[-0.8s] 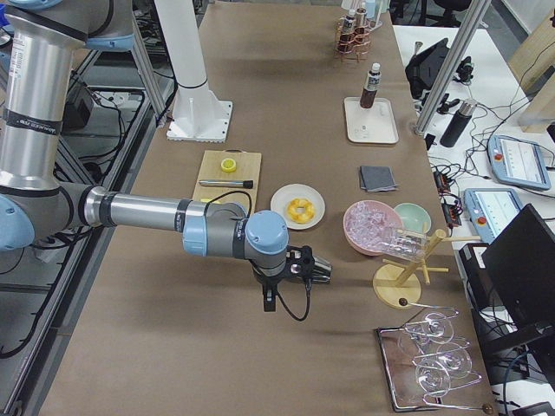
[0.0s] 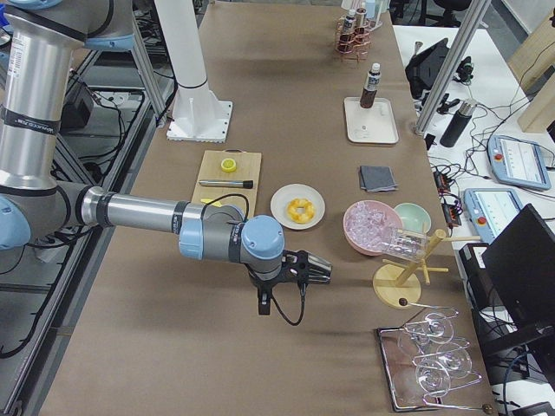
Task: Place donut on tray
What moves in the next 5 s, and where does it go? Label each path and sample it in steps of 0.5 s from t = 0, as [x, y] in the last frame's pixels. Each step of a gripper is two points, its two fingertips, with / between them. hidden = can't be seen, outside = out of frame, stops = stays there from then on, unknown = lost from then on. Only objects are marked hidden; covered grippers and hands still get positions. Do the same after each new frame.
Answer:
black robot gripper: [265, 315]/[265, 306] [265, 314]/[266, 305] [266, 313]/[267, 304] [265, 312]/[266, 304] [266, 310]/[267, 301] [269, 306]/[270, 297] [274, 288]/[276, 280] [281, 265]/[284, 256] [288, 242]/[293, 233] [287, 238]/[292, 228] [284, 237]/[290, 228]

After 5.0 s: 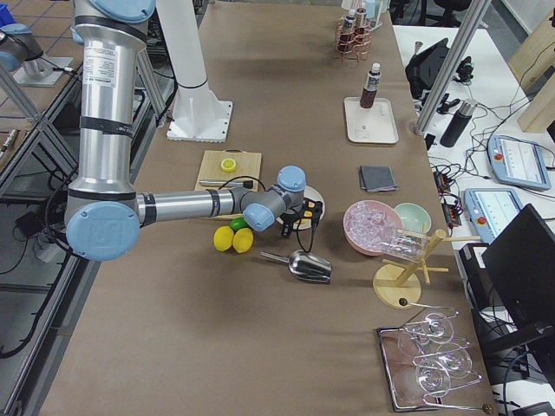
yellow donut: [301, 211] [301, 211] [313, 188] [330, 155] [347, 124] [361, 124] [371, 124] stops
round white plate: [297, 206] [297, 206] [310, 184] [328, 151] [346, 120] [360, 120] [369, 120] stops
black robot gripper: [284, 237]/[290, 228] [286, 232]/[290, 226] [298, 205]/[301, 200] [314, 167]/[318, 163] [329, 131]/[334, 127] [342, 129]/[347, 126] [353, 129]/[357, 126] [357, 129]/[361, 125] [355, 127]/[359, 123] [350, 125]/[356, 119] [337, 153]/[342, 146]

